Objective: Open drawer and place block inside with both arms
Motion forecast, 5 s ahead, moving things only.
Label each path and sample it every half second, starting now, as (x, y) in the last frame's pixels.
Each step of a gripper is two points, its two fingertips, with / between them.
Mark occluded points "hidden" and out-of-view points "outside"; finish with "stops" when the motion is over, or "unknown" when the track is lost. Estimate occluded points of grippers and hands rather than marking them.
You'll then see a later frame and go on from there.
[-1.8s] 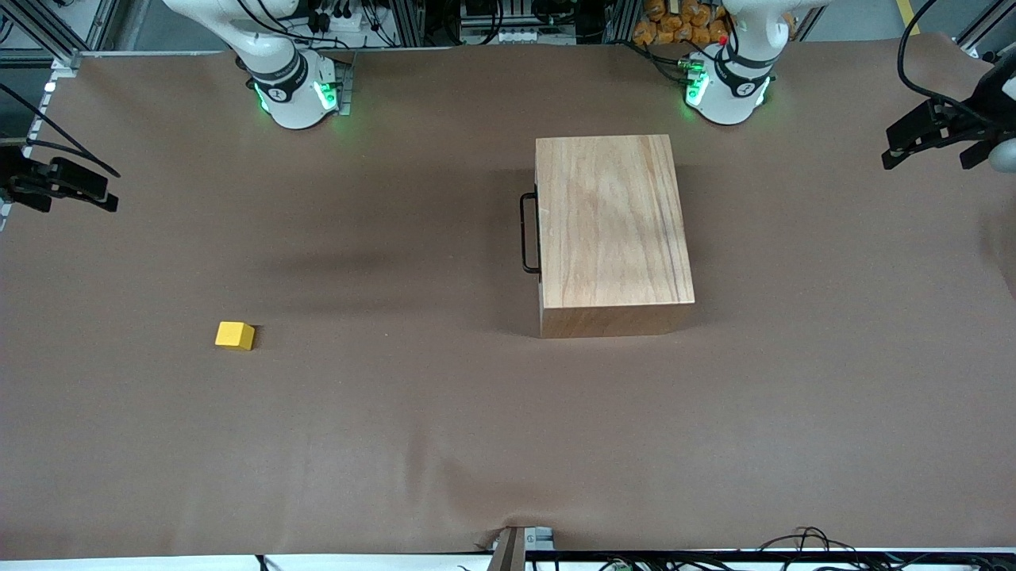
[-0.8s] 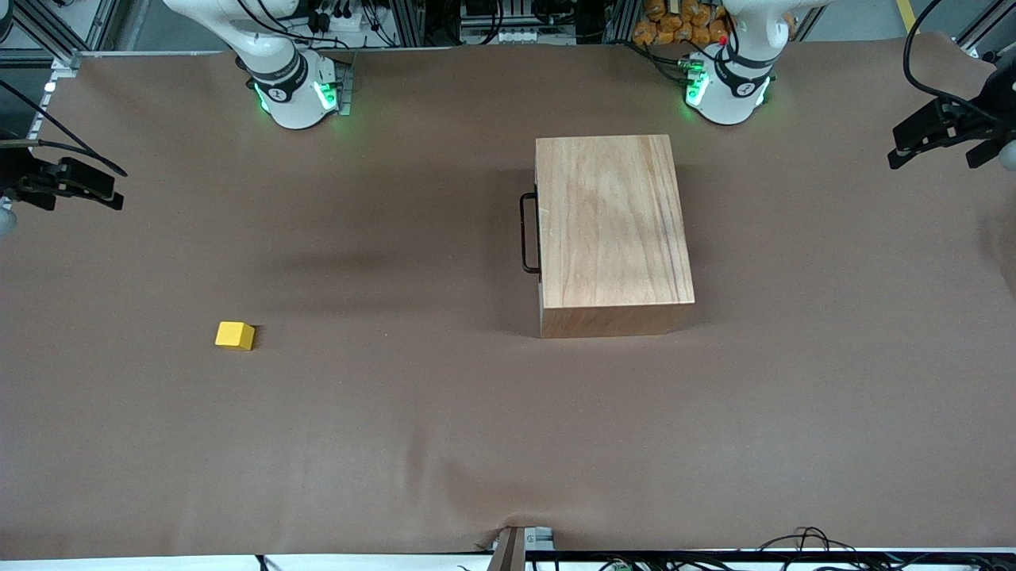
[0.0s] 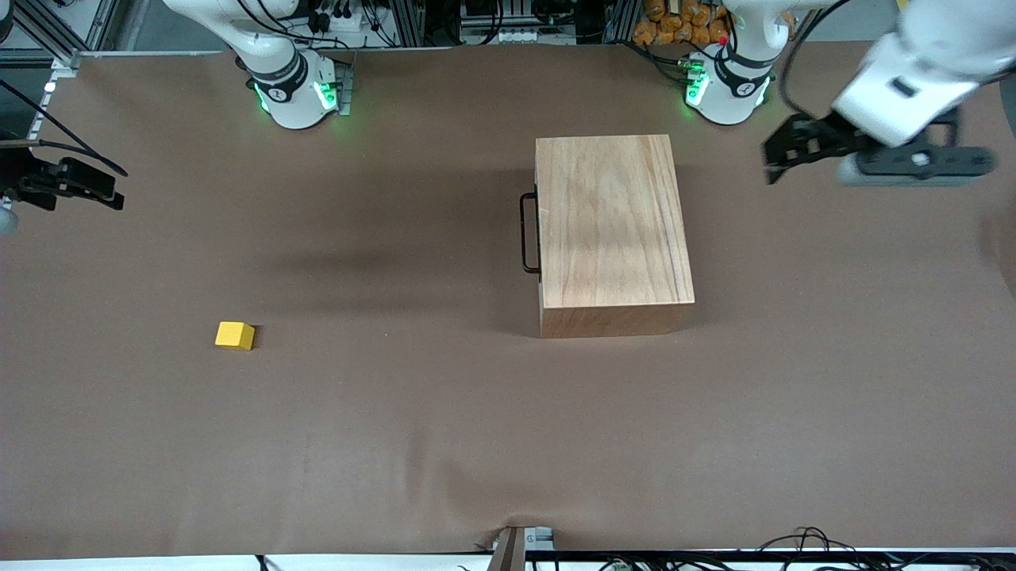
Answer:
wooden drawer with black handle: (603, 236) (603, 236) (603, 236) (603, 236) (603, 236) (603, 236) (602, 236) (595, 236) (588, 236) (577, 236) (563, 236)
robot's left gripper: (774, 178)/(844, 178) (587, 201)/(648, 206) (485, 214)/(539, 213) (472, 233)/(517, 223) (475, 240)/(518, 230) (485, 240)/(526, 229) (488, 243)/(528, 232) (483, 242)/(523, 232) (470, 242)/(511, 233) (452, 243)/(494, 235) (440, 237)/(482, 231)
robot's right gripper: (58, 204)/(120, 203) (64, 204)/(126, 202) (71, 206)/(133, 204) (74, 207)/(135, 206) (83, 229)/(143, 227) (121, 276)/(175, 275) (158, 306)/(207, 305) (171, 319)/(218, 319) (200, 332)/(242, 333) (218, 334)/(258, 335) (222, 335)/(256, 337)

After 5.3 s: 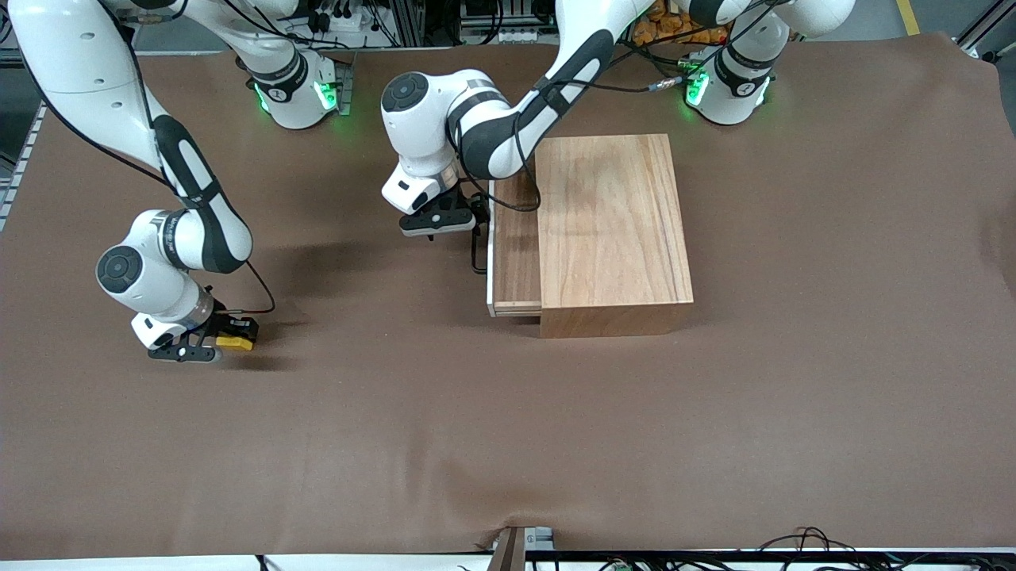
yellow block: (235, 335) (190, 349) (145, 364) (125, 384) (164, 358) (231, 314) (336, 273) (456, 253) (489, 248) (505, 244) (498, 251)
wooden drawer with black handle: (556, 236) (540, 237) (525, 238) stops
robot's left gripper: (431, 236)/(474, 231) (405, 234)/(450, 232) (384, 231)/(431, 229) (437, 210)/(492, 199) (599, 208)/(661, 187) (780, 197)/(849, 182) (878, 182)/(953, 179) (870, 176)/(945, 175) (877, 175)/(952, 174) (905, 178)/(981, 173) (899, 179)/(974, 174)
robot's right gripper: (227, 337)/(252, 338) (220, 344)/(244, 344) (147, 367)/(176, 362) (114, 391)/(147, 383) (156, 376)/(186, 368) (214, 309)/(246, 298) (335, 276)/(366, 268) (445, 260)/(474, 257) (470, 258)/(498, 254) (487, 251)/(514, 247) (469, 259)/(516, 255)

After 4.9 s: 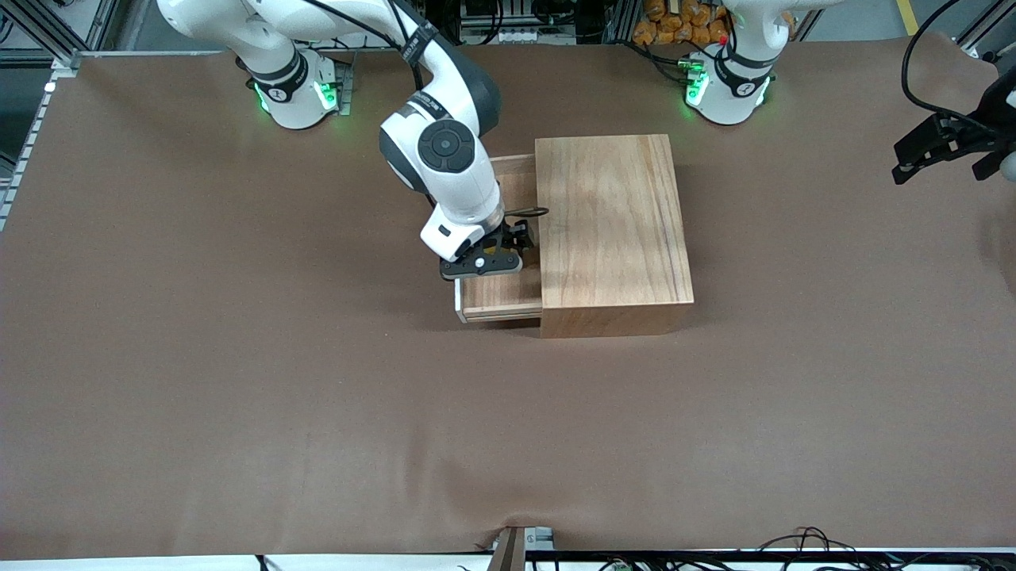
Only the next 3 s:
robot's left gripper: (899, 179)/(974, 174) (902, 178)/(977, 173) (917, 172)/(992, 164) (922, 166)/(997, 157) (911, 163)/(986, 156) stops
robot's right gripper: (473, 257)/(519, 252) (398, 280)/(451, 275) (210, 294)/(267, 280) (159, 261)/(216, 249) (156, 248)/(211, 237) (120, 251)/(179, 241) (83, 226)/(146, 217)

